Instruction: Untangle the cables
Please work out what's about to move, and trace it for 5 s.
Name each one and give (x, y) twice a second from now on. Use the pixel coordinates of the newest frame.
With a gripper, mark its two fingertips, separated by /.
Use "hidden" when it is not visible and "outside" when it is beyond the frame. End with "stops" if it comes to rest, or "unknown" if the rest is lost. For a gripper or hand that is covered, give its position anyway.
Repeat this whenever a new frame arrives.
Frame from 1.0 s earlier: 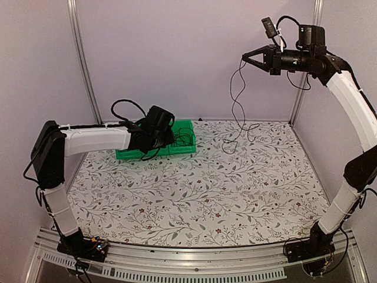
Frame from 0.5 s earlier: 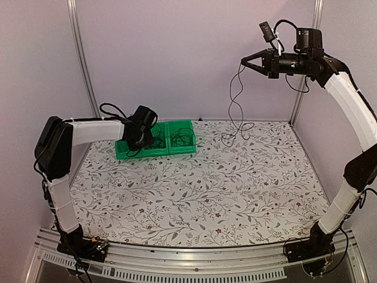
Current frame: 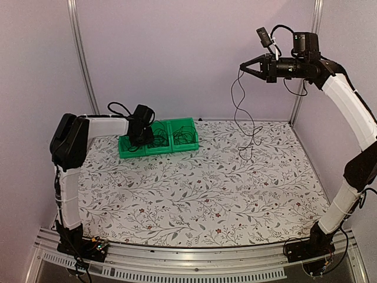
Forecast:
green three-compartment bin: (158, 138) (161, 146) (186, 161) (187, 161) (187, 162) stops
thin black cable: (246, 118) (231, 116) (230, 127) (229, 152) (223, 139) (227, 145) (236, 152) (237, 145) (229, 141) (224, 132) (222, 141)
coiled black cable: (158, 138) (161, 146) (186, 162) (187, 162) (187, 163) stops
thin coiled black cable: (184, 136) (189, 144) (216, 162) (217, 162) (217, 163) stops
robot's left gripper: (142, 141)/(147, 140) (146, 149)/(150, 148) (168, 164)/(173, 164) (170, 165)/(174, 164) (171, 166)/(175, 165) stops
robot's right gripper: (241, 68)/(242, 68) (240, 70)/(240, 69) (228, 81)/(228, 81) (225, 114)/(225, 114) (224, 97)/(224, 97) (228, 108)/(228, 108) (238, 116)/(238, 116) (237, 99)/(237, 98) (227, 104)/(227, 103) (225, 87)/(225, 87) (221, 99)/(221, 99)

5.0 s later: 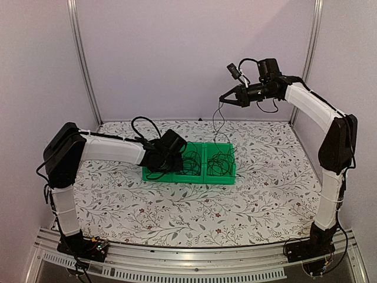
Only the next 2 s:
thin black cable: (222, 141) (221, 151) (222, 158) (223, 165) (223, 166)
robot's left gripper: (172, 166)/(178, 166) (172, 166)/(178, 166) (172, 166)/(178, 166) (171, 171)/(179, 170) (166, 150)/(178, 148)
robot's right gripper: (220, 100)/(220, 100) (221, 117)/(221, 117) (227, 139)/(227, 139) (228, 153)/(228, 153) (231, 154)/(234, 150)

